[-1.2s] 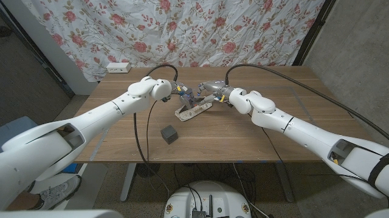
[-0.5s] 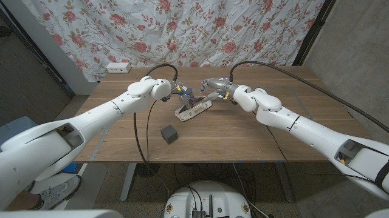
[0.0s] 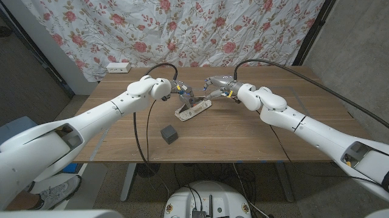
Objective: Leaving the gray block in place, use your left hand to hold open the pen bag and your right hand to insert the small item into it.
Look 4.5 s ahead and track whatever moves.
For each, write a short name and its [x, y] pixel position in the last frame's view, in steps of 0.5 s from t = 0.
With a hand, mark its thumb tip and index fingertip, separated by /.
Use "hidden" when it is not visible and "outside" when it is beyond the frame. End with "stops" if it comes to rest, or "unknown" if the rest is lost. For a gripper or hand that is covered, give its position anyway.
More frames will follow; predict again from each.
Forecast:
left robot hand: [191, 109]/[193, 105] [191, 108]/[193, 103] [191, 108]/[193, 102] [192, 107]/[193, 101] [192, 106]/[193, 99] [191, 101]/[191, 95] [190, 96]/[189, 90] [188, 91]/[187, 87] [186, 87]/[185, 83] [185, 84]/[183, 80]
right robot hand: [204, 100]/[204, 90] [207, 98]/[206, 89] [208, 96]/[208, 87] [210, 94]/[210, 85] [212, 92]/[212, 84] [213, 91]/[213, 81] [214, 89]/[215, 79] [217, 86]/[218, 77] [219, 82]/[222, 74] [221, 79]/[225, 73]

